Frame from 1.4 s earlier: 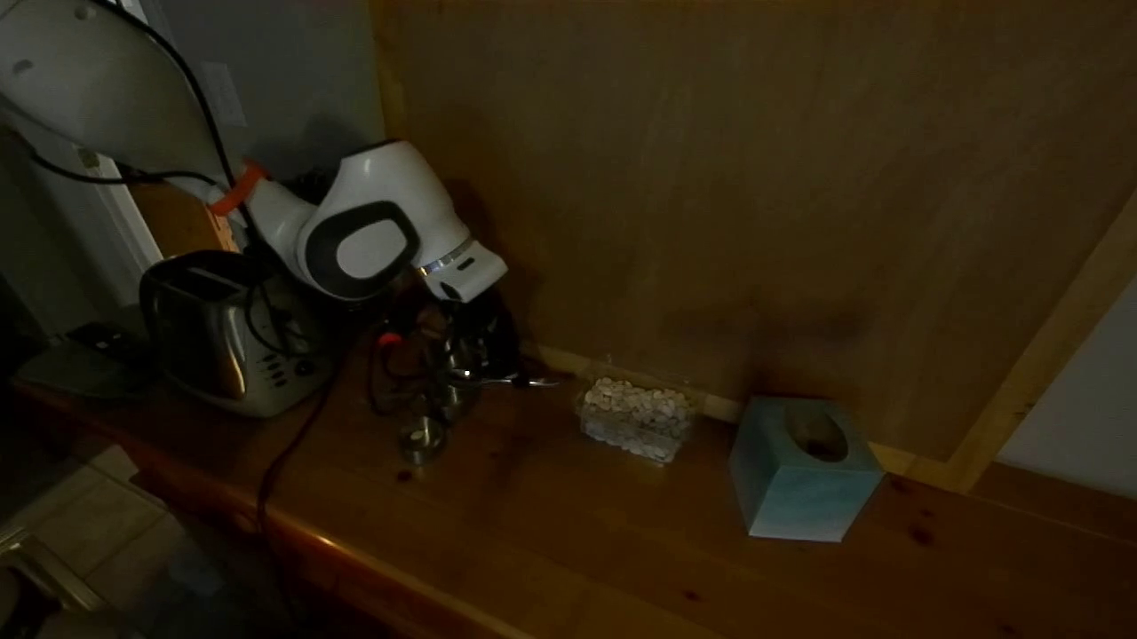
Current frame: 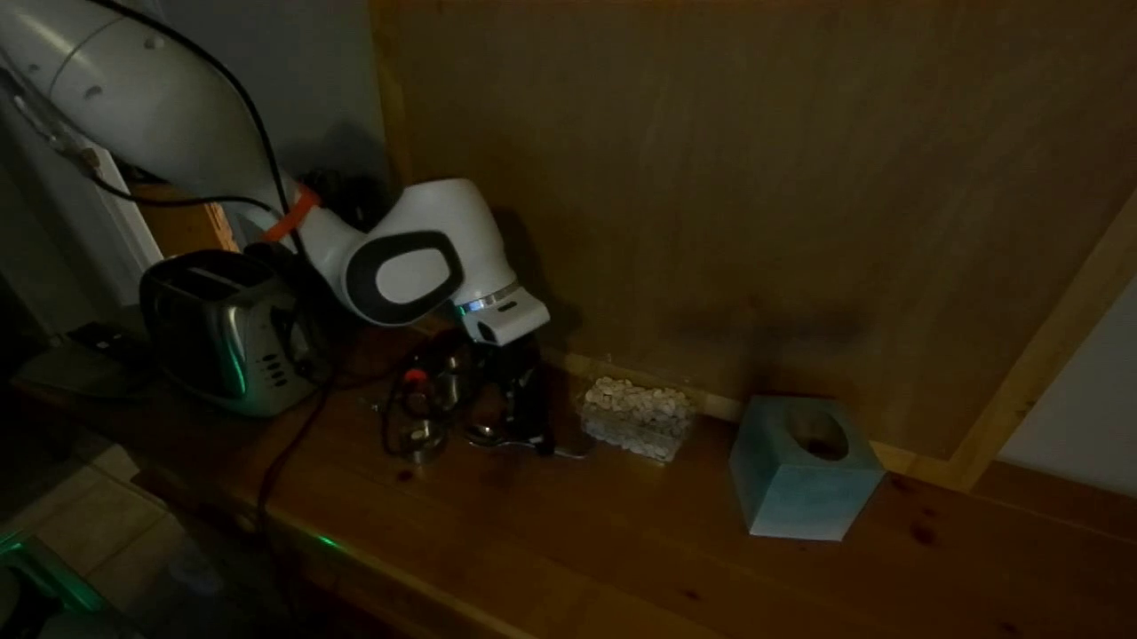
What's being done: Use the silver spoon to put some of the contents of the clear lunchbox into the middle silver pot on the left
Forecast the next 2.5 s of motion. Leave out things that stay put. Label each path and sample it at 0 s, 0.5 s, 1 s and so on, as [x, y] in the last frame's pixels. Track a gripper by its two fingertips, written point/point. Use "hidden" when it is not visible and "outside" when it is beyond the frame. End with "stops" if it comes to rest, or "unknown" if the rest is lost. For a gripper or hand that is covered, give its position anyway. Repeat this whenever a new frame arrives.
silver spoon: [519, 442] [523, 457] [526, 462] stops
gripper: [548, 451]/[549, 447] [554, 471]/[555, 466] [557, 475]/[558, 470] [559, 487]/[565, 462] [563, 464]/[570, 422] [553, 434]/[548, 395]

